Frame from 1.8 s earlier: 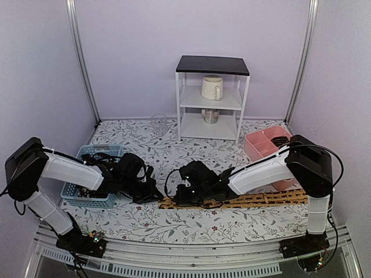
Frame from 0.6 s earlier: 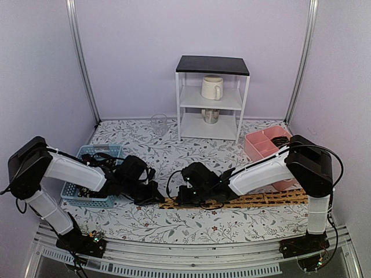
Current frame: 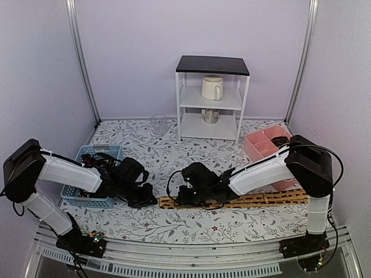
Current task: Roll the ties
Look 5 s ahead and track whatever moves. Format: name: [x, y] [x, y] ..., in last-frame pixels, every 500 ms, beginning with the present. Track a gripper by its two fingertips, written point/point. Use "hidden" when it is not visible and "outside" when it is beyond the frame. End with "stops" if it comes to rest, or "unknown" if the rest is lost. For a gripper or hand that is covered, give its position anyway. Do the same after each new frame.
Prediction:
robot's left gripper: [157, 203]/[157, 203] [163, 204]/[163, 203] [166, 201]/[166, 200] [168, 198]/[168, 198] [166, 198]/[167, 198] [166, 198]/[166, 198] [168, 196]/[168, 196] [170, 197]/[171, 197] [175, 196]/[175, 196] [179, 197]/[179, 197] [175, 196]/[175, 196]
robot's right gripper: [177, 201]/[178, 201] [177, 201]/[179, 202] [179, 202]/[182, 202] [179, 203]/[181, 203] [173, 203]/[176, 203] [176, 203]/[176, 203] [175, 203]/[176, 203] [179, 203]/[180, 203] [189, 198]/[192, 198] [192, 197]/[195, 197] [180, 198]/[183, 199]

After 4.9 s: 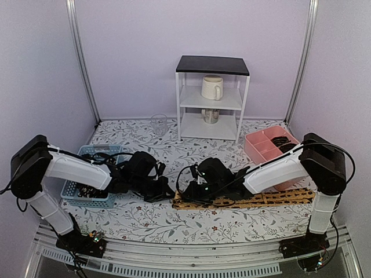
robot's left gripper: [175, 196]/[175, 196] [175, 197]/[176, 197] [176, 198]/[176, 197] [180, 198]/[180, 198] [181, 198]/[181, 198] [182, 197]/[182, 197] [175, 196]/[175, 196] [170, 191]/[172, 190] [179, 198]/[180, 198] [179, 201]/[179, 201] [166, 200]/[166, 200]
robot's right gripper: [181, 198]/[184, 199] [180, 201]/[183, 201] [184, 202]/[186, 203] [191, 198]/[196, 200] [189, 195]/[198, 198] [189, 202]/[194, 204] [189, 201]/[191, 202] [189, 200]/[192, 200] [189, 202]/[192, 202] [190, 201]/[193, 202] [187, 201]/[189, 201]

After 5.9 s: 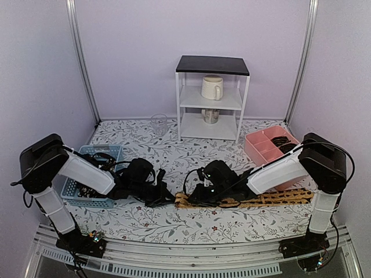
robot's left gripper: [176, 201]/[176, 201] [179, 199]/[179, 199] [178, 201]/[179, 201] [177, 200]/[178, 200] [177, 200]/[177, 200] [177, 200]/[177, 200] [178, 199]/[178, 199] [182, 197]/[182, 197] [187, 194]/[188, 194] [191, 194]/[191, 193] [187, 195]/[188, 195]
robot's right gripper: [189, 200]/[192, 200] [192, 199]/[195, 200] [195, 200]/[197, 201] [191, 201]/[192, 201] [195, 198]/[196, 199] [193, 197]/[195, 197] [189, 199]/[190, 199] [189, 199]/[190, 200] [192, 200]/[194, 201] [198, 200]/[200, 200] [193, 200]/[194, 200]

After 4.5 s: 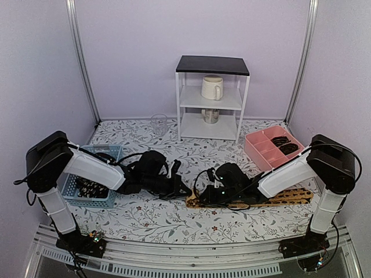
robot's left gripper: [191, 193]/[191, 193] [187, 195]/[188, 195] [187, 195]/[187, 195] [186, 195]/[187, 195] [187, 195]/[187, 195] [191, 192]/[191, 192] [196, 194]/[196, 194] [192, 192]/[195, 192] [181, 165]/[187, 171] [180, 195]/[180, 208] [187, 193]/[186, 207]
robot's right gripper: [198, 200]/[200, 200] [193, 200]/[194, 200] [192, 199]/[193, 200] [189, 201]/[191, 202] [194, 199]/[196, 200] [200, 194]/[204, 195] [199, 193]/[206, 196] [199, 198]/[204, 200] stops

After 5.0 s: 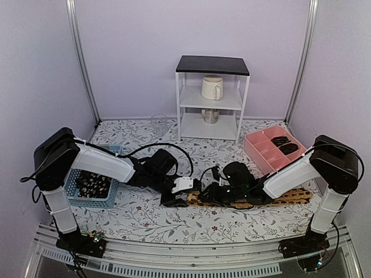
robot's left gripper: [187, 192]/[187, 206] [190, 188]/[189, 203] [191, 186]/[189, 201] [196, 188]/[193, 200] [196, 189]/[193, 198] [189, 185]/[188, 196] [174, 167]/[175, 167] [186, 185]/[186, 186] [182, 201]/[182, 201] [182, 195]/[183, 196] [185, 206]/[185, 206]
robot's right gripper: [198, 197]/[202, 198] [201, 195]/[205, 197] [201, 194]/[205, 196] [201, 194]/[205, 196] [202, 194]/[206, 196] [200, 194]/[203, 195] [193, 194]/[196, 195] [192, 196]/[195, 198] [192, 197]/[195, 199] [192, 194]/[196, 196] [191, 181]/[192, 181]

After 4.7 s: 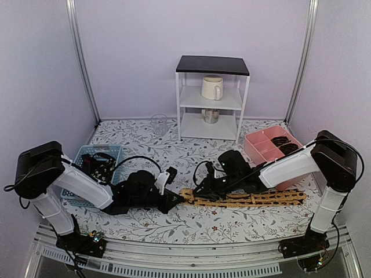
robot's left gripper: [183, 199]/[183, 199] [184, 207]/[185, 207] [185, 208]/[185, 208] [187, 206]/[187, 206] [187, 206]/[187, 206] [182, 207]/[183, 207] [172, 194]/[175, 195] [182, 191]/[183, 191] [182, 199]/[182, 199] stops
robot's right gripper: [193, 193]/[197, 195] [188, 178]/[188, 179] [189, 187]/[190, 187] [187, 191]/[187, 191] [186, 192]/[186, 192] [193, 179]/[197, 180] [189, 187]/[196, 190] [188, 191]/[194, 193] [190, 196]/[195, 197] stops

